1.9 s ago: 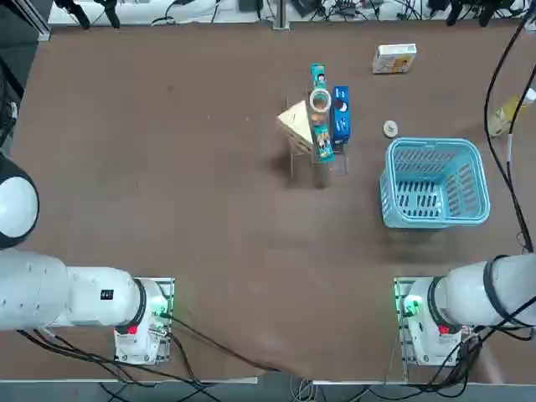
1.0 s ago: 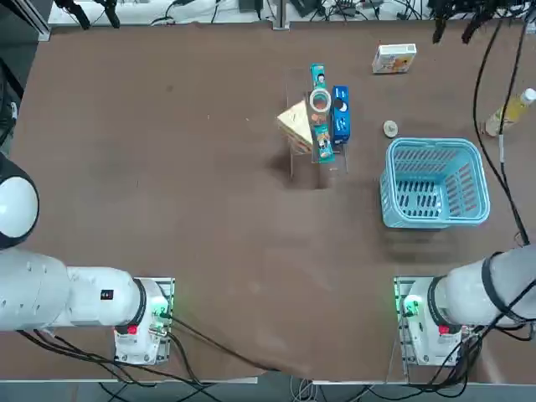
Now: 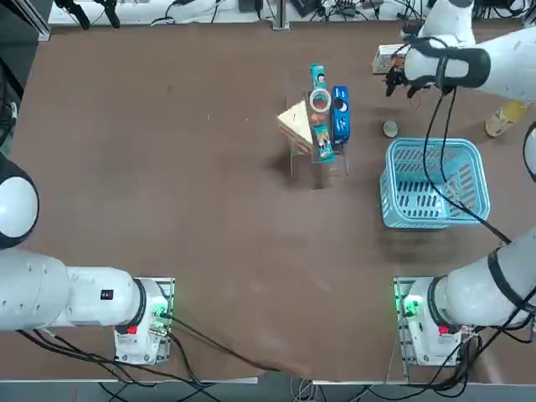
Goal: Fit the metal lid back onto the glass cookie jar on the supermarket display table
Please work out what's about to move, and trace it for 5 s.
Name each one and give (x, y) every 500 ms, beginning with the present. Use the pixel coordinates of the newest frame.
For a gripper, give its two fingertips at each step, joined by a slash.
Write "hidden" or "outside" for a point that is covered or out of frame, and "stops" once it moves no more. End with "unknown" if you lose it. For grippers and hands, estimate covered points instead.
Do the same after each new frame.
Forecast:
small round metal lid: (390, 128) (390, 128) (390, 128) (390, 128) (390, 128) (390, 128) (389, 125) (388, 105) (369, 96) (345, 93) (330, 93)
right gripper: (388, 95)/(410, 97) (378, 112)/(398, 114) (380, 120)/(399, 122) (381, 123)/(399, 125) (381, 126)/(398, 128) (383, 128)/(396, 130) (384, 124)/(394, 126) (383, 105)/(393, 107) (364, 95)/(374, 98) (340, 91)/(350, 94) (325, 90)/(336, 94)

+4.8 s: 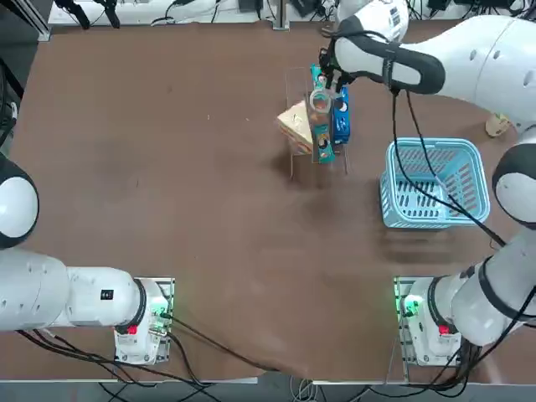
small round metal lid: (332, 91) (328, 95) (324, 99) (321, 102) stops
right gripper: (327, 89)/(338, 92) (323, 92)/(334, 95) (319, 95)/(330, 99) (316, 98)/(326, 102) stops

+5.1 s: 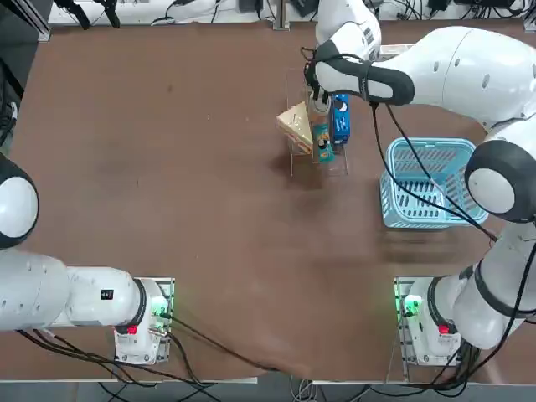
right gripper: (315, 100)/(325, 103) (315, 100)/(325, 104) (315, 100)/(325, 104) (315, 100)/(325, 104) (315, 100)/(325, 104) (314, 100)/(326, 104) (313, 100)/(328, 105) (314, 94)/(332, 99) (324, 80)/(343, 87) (356, 57)/(379, 62) (415, 36)/(445, 36)

